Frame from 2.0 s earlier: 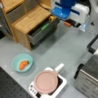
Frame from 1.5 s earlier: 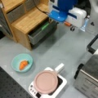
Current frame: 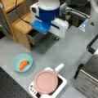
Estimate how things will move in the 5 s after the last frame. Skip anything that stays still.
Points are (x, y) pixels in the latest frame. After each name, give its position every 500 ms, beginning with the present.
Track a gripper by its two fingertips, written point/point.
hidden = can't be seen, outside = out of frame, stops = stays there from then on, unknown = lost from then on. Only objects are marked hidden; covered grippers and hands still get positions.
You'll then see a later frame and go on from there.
gripper: (44, 32)/(55, 39) (32, 37)/(43, 44) (26, 39)/(37, 47) (22, 45)/(32, 53) (19, 49)/(29, 56) (19, 49)/(29, 57) (17, 52)/(27, 59) (14, 54)/(24, 61) (13, 57)/(23, 65) (14, 59)/(24, 66) (15, 59)/(24, 66)

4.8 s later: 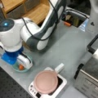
gripper: (14, 59)/(24, 66) (15, 59)/(25, 66) (16, 57)/(26, 64) (17, 57)/(26, 64) (17, 59)/(27, 65) (17, 60)/(26, 67) (17, 61)/(26, 67) (17, 61)/(27, 68) (20, 64)/(27, 69) (21, 66)/(25, 69) (19, 64)/(23, 67)

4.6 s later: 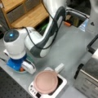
orange toy carrot: (24, 67) (23, 63) (21, 60) (23, 59) (25, 60) (27, 62) (29, 64) (35, 69) (41, 74) (45, 77) (43, 77)
gripper: (21, 66)/(25, 69) (19, 64)/(23, 67) (19, 59)/(23, 61) (20, 58)/(24, 61) (23, 58)/(27, 62) (25, 60)/(29, 64) (28, 62)/(32, 66) (33, 66)/(37, 70) (41, 71)/(45, 75) (44, 74)/(48, 79) (41, 74)/(45, 78)

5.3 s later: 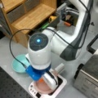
orange toy carrot: (42, 78) (42, 79) (43, 79) (45, 79) stops
gripper: (41, 74)/(45, 79) (40, 76)/(44, 81) (40, 76)/(45, 81) (38, 74)/(47, 85) (38, 74)/(47, 85) (38, 74)/(48, 85) (39, 70)/(48, 81) (39, 67)/(49, 78) (42, 58)/(53, 69) (46, 50)/(57, 59) (46, 46)/(58, 54)

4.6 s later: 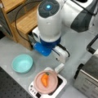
gripper: (46, 49)/(57, 58) (47, 44)/(59, 51) (50, 35)/(62, 40) (52, 29)/(65, 33) (48, 22)/(60, 25) (48, 22)/(60, 26) (46, 22)/(57, 26) (45, 24)/(55, 28) (45, 24)/(55, 29) (45, 24)/(54, 29) (45, 25)/(54, 30)

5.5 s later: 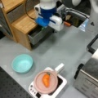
grey drawer: (41, 28) (42, 29) (44, 30) (46, 32) (48, 34) stops
gripper: (45, 27)/(54, 32) (47, 28)/(56, 34) (50, 29)/(59, 35) (53, 30)/(62, 37) (56, 33)/(65, 40) (56, 35)/(65, 42) (55, 33)/(64, 41) (56, 30)/(65, 37) (57, 28)/(67, 35) (57, 30)/(69, 36) (54, 34)/(67, 40)

